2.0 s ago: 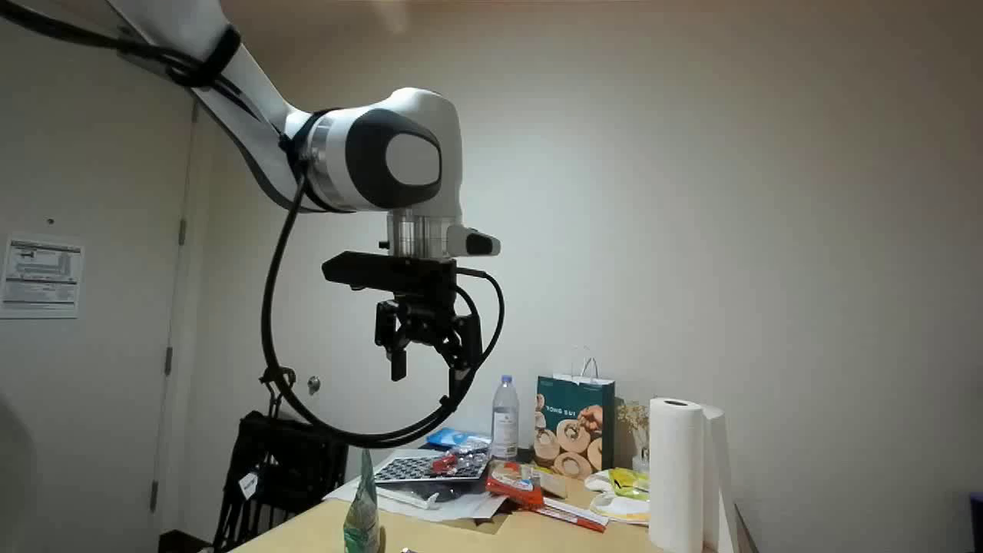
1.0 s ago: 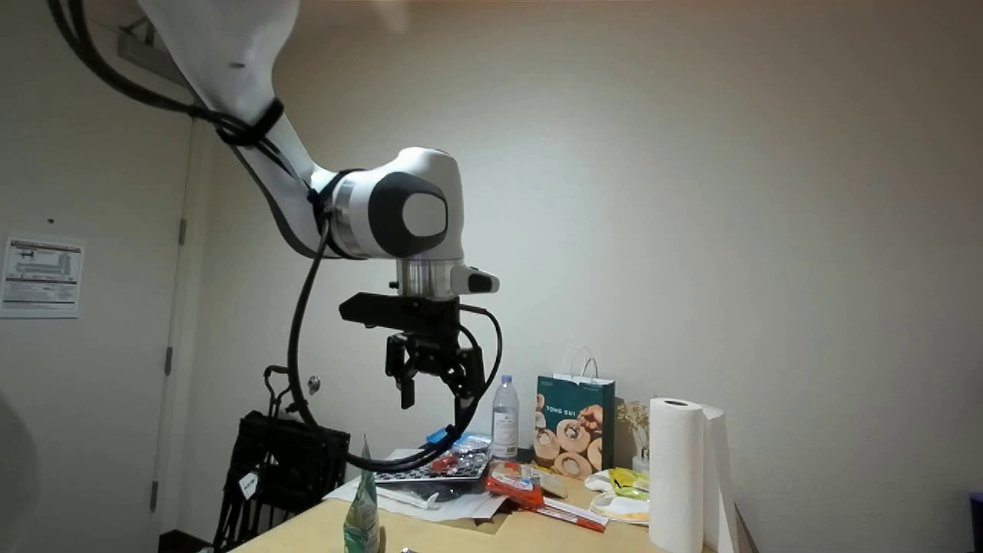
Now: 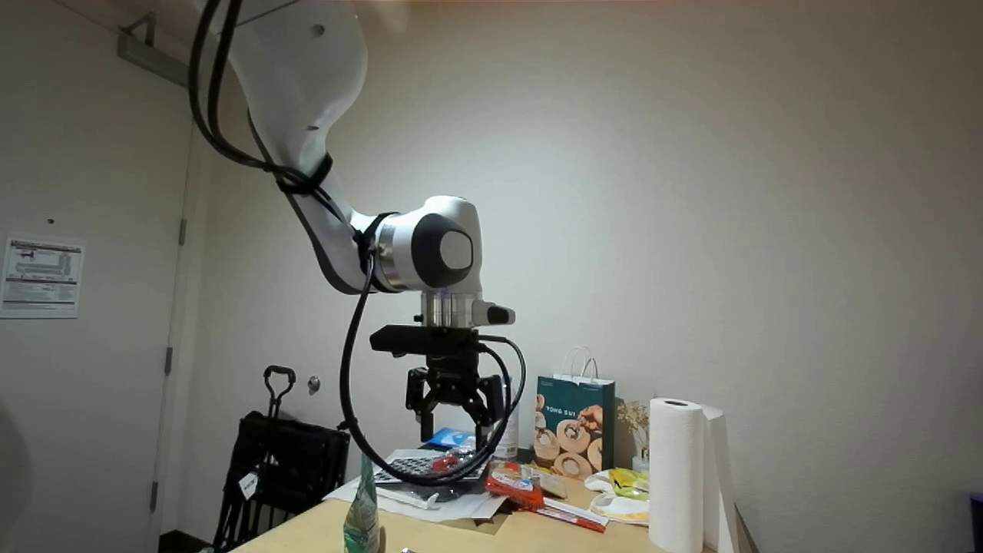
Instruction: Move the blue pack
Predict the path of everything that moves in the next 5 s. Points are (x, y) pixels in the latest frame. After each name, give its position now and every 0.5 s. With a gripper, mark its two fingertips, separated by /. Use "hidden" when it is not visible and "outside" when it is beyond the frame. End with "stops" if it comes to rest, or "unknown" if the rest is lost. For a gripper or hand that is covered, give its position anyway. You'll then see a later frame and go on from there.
gripper: (480, 452)/(430, 442) (482, 461)/(434, 452) (478, 469)/(432, 464) (465, 500)/(418, 491) outside outside outside outside outside outside outside

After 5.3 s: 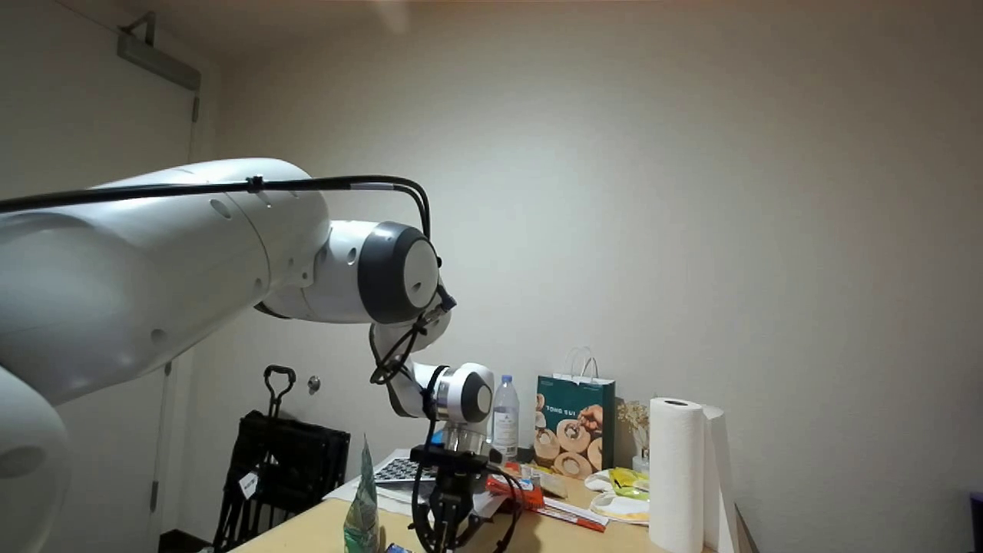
blue pack: (401, 550) (403, 550) (405, 550) (407, 550) (407, 550) (407, 551) (408, 551) (415, 551) (425, 550) (463, 547) hidden
gripper: outside outside (447, 551)/(444, 550) (458, 539)/(452, 538) (452, 547)/(428, 541) outside outside outside outside (485, 538)/(484, 538) outside

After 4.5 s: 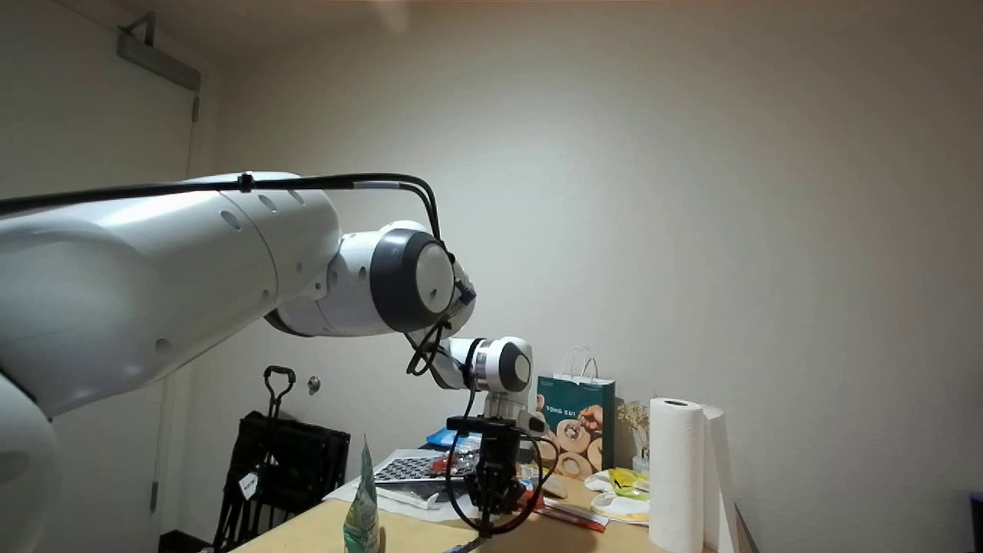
gripper: (486, 538)/(486, 538) outside outside outside outside/(457, 551) outside outside outside outside outside outside/(439, 551)

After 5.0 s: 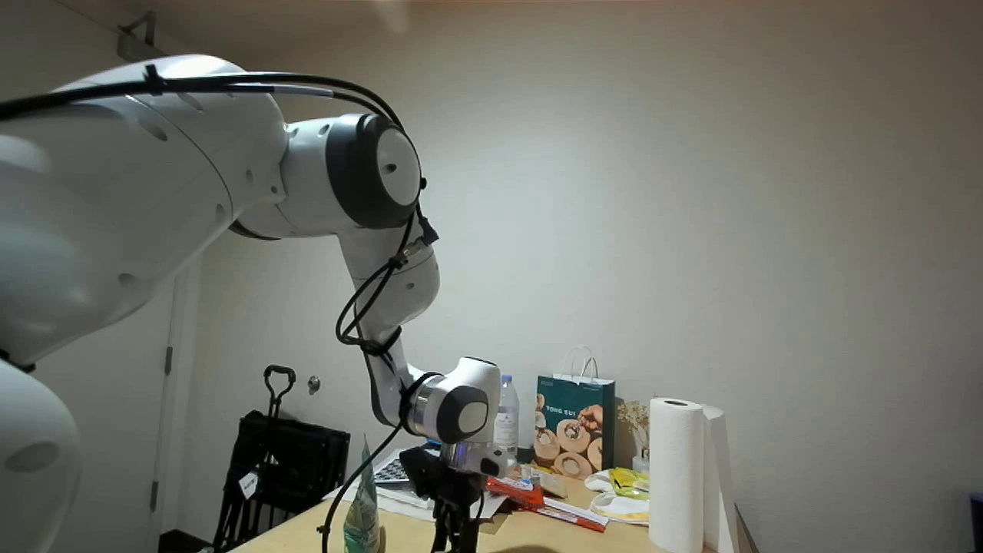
blue pack: hidden (467, 550) (472, 550) (491, 551) (492, 551) (488, 550) (485, 550) hidden hidden (453, 548) (474, 549)
gripper: outside/(439, 551) outside/(443, 550) outside/(449, 551) outside/(479, 547) outside/(475, 551) outside outside outside outside outside/(437, 551) outside

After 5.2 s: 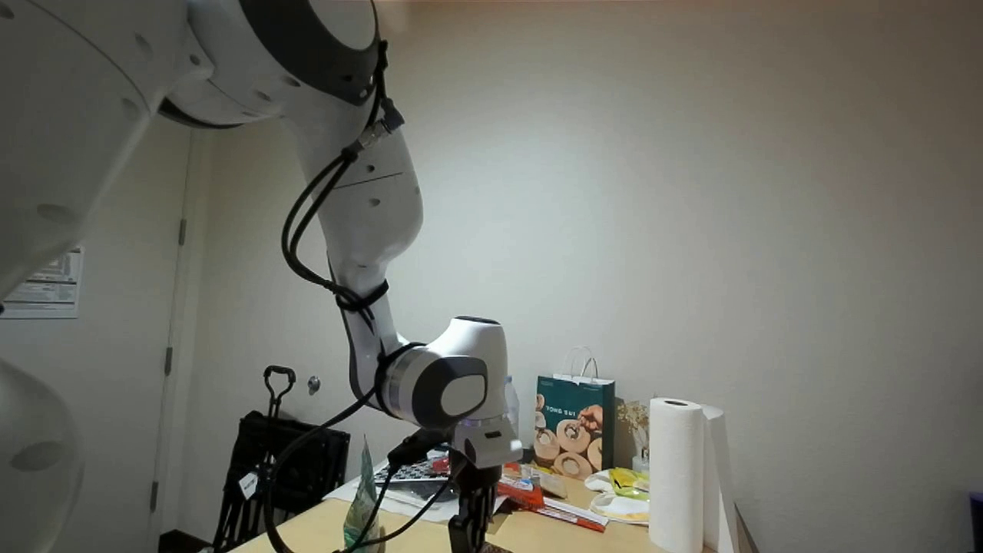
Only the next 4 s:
blue pack: (490, 550) hidden (518, 550) hidden hidden hidden hidden hidden hidden
gripper: outside outside (498, 551)/(503, 547) outside outside outside outside outside outside

